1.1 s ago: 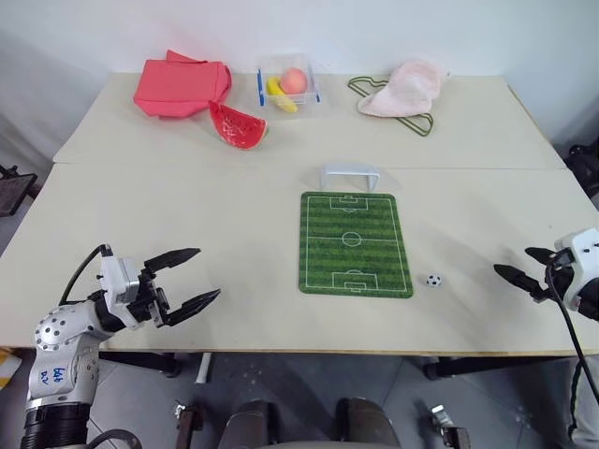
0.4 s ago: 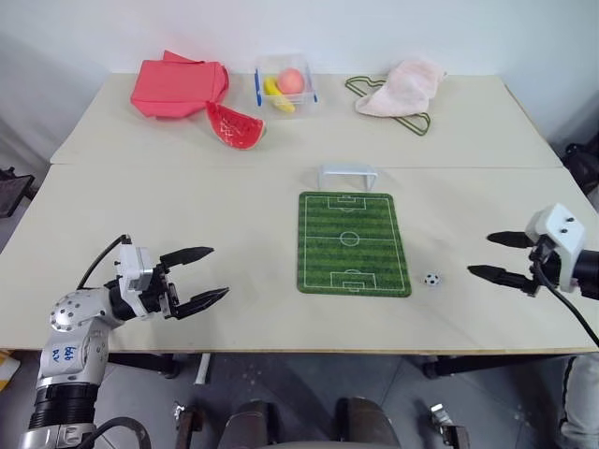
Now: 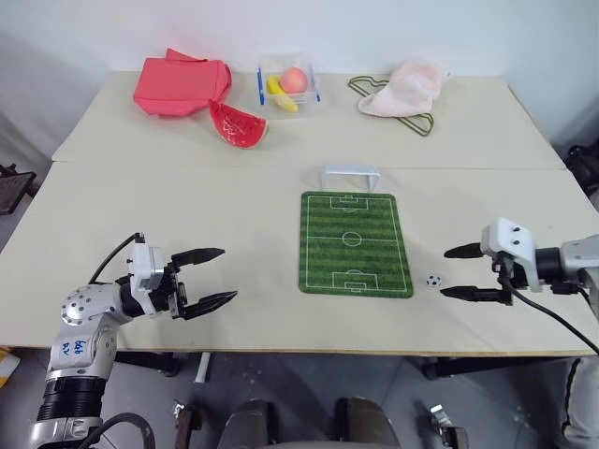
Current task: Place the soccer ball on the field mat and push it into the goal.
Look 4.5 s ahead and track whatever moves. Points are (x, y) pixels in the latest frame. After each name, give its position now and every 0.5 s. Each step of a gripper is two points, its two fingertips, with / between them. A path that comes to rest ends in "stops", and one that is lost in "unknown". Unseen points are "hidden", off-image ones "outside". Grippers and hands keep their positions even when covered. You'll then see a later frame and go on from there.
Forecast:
small soccer ball: (433, 281) (433, 281) (418, 253) (372, 267) (350, 277) (350, 274) (351, 272) (350, 270) (347, 251) (341, 175)
left gripper: (226, 252)/(238, 293) (223, 258)/(236, 300) (227, 258)/(240, 301) (237, 263)/(251, 304) (238, 263)/(255, 304) (237, 258)/(254, 299) (236, 253)/(253, 294) (235, 250)/(253, 290) (235, 243)/(252, 285) (230, 222)/(248, 263)
right gripper: (444, 254)/(440, 291) (426, 269)/(426, 291) (411, 246)/(411, 261) (366, 259)/(368, 275) (343, 269)/(346, 285) (343, 263)/(346, 282) (342, 256)/(346, 279) (336, 260)/(341, 278) (341, 255)/(341, 259) (363, 153)/(363, 158)

